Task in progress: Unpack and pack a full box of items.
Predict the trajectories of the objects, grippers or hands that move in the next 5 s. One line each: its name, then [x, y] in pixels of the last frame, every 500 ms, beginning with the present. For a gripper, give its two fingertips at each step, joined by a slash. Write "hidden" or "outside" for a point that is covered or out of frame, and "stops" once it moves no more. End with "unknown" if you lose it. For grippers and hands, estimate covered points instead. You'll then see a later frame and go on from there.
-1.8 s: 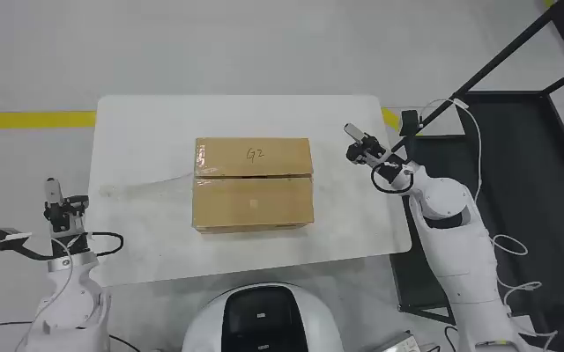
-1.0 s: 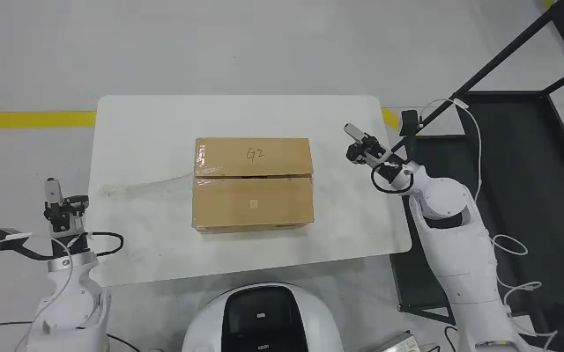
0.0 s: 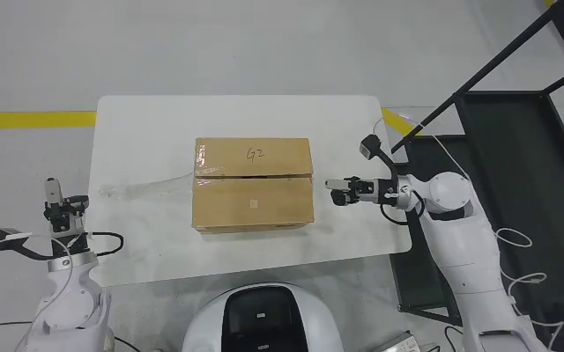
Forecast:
robot's right gripper: [327, 182]/[330, 193] [325, 181]/[328, 194] [311, 177]/[319, 188] [309, 180]/[311, 190] [302, 177]/[304, 189] [310, 187]/[303, 195] [302, 239]/[297, 228] [266, 264]/[279, 247] [250, 275]/[275, 251] [251, 287]/[267, 259] [286, 208]/[282, 226]

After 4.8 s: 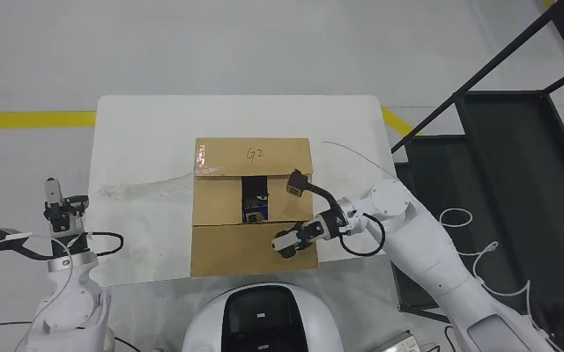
robot's left gripper: [72, 192]/[50, 181] [72, 192]/[50, 181] [72, 192]/[50, 181] [72, 192]/[50, 181] [72, 192]/[50, 181] [72, 192]/[50, 181] [72, 192]/[50, 181] [72, 192]/[50, 181] [73, 188]/[55, 179] [109, 170]/[120, 184] [125, 171]/[134, 188]
robot's right gripper: [275, 246]/[275, 248] [291, 178]/[289, 202] [298, 156]/[298, 185] [305, 114]/[294, 147] [304, 83]/[300, 114] [291, 84]/[296, 117] [286, 89]/[295, 122] [282, 88]/[285, 117] [258, 145]/[271, 164] [269, 172]/[282, 189] [269, 172]/[282, 189]

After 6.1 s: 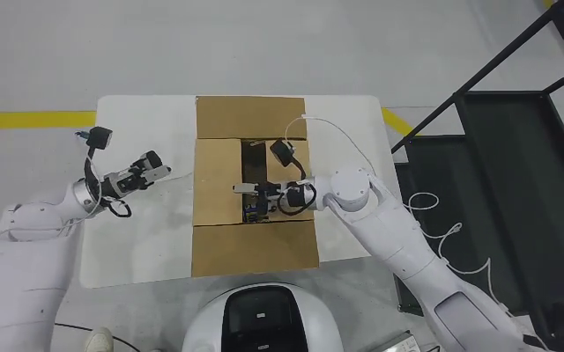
robot's left gripper: [165, 159]/[168, 172] [169, 159]/[170, 169] [174, 166]/[179, 175] [147, 132]/[136, 133] [137, 128]/[114, 125] [149, 138]/[140, 129] [150, 149]/[163, 147] [178, 165]/[205, 173] [202, 168]/[226, 177] [192, 146]/[208, 157] [237, 152]/[258, 153]
robot's right gripper: [234, 186]/[257, 204] [233, 187]/[256, 205] [214, 195]/[241, 211] [174, 218]/[201, 217] [138, 231]/[171, 229] [160, 209]/[183, 213] [243, 179]/[242, 188] [282, 171]/[272, 182] [284, 174]/[275, 184] [279, 176]/[272, 188] [311, 172]/[301, 189]

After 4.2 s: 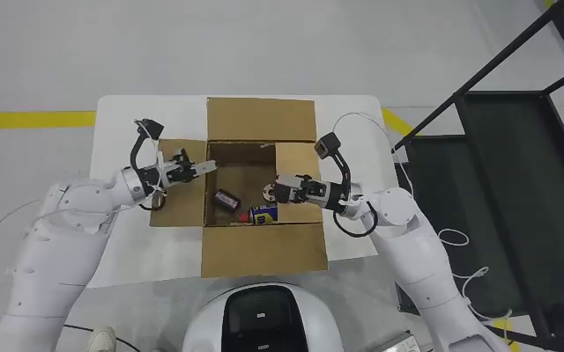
robot's left gripper: [193, 157]/[216, 166] [210, 145]/[227, 153] [238, 153]/[260, 153] [250, 160]/[272, 163] [272, 153]/[301, 145] [281, 160]/[306, 145] [307, 147]/[322, 132] [323, 162]/[339, 148] [300, 154]/[314, 154] [235, 158]/[241, 171] [213, 168]/[216, 173]
robot's right gripper: [279, 177]/[273, 188] [296, 171]/[286, 186] [311, 172]/[301, 190] [306, 176]/[297, 196] [323, 208]/[313, 227] [320, 215]/[310, 233] [297, 223]/[293, 238] [326, 202]/[311, 215] [357, 161]/[338, 183] [343, 155]/[341, 181] [332, 153]/[334, 181]

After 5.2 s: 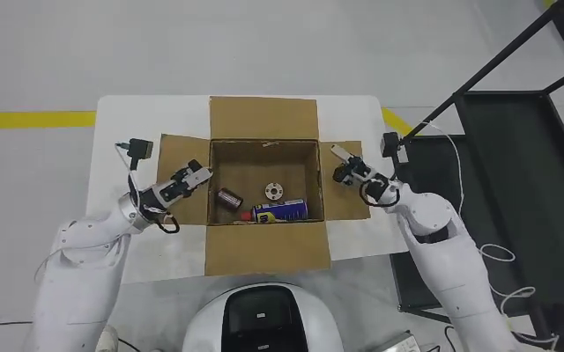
robot's left gripper: [208, 167]/[210, 172] [179, 162]/[168, 167] [166, 156]/[147, 159] stops
robot's right gripper: [333, 146]/[335, 169] [267, 177]/[296, 178] [265, 178]/[294, 178] [265, 178]/[294, 178] [265, 178]/[294, 178] [265, 178]/[294, 178] [265, 178]/[294, 178] [265, 178]/[294, 178] [261, 184]/[300, 173] [260, 194]/[298, 177] [257, 197]/[294, 178]

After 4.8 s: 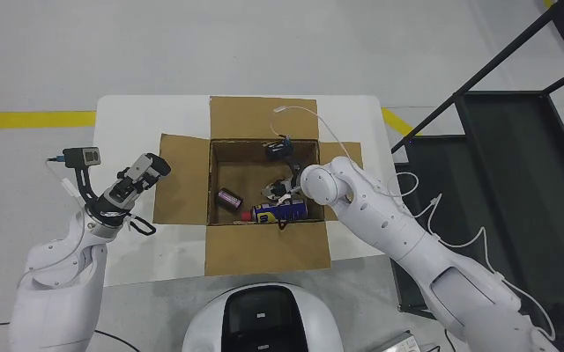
round metal flange: [274, 191] hidden [272, 191] [271, 192] [271, 187] [268, 179] [267, 175] [267, 175] [275, 174] [316, 171] [372, 179]
robot's right gripper: [260, 194]/[298, 177] [252, 201]/[287, 181] [252, 203]/[286, 182] [255, 204]/[282, 186] [262, 193]/[273, 186] [258, 184]/[269, 176] [257, 184]/[268, 174] [257, 184]/[268, 174] [257, 184]/[268, 174] [291, 178]/[303, 169] [363, 182]/[376, 178]

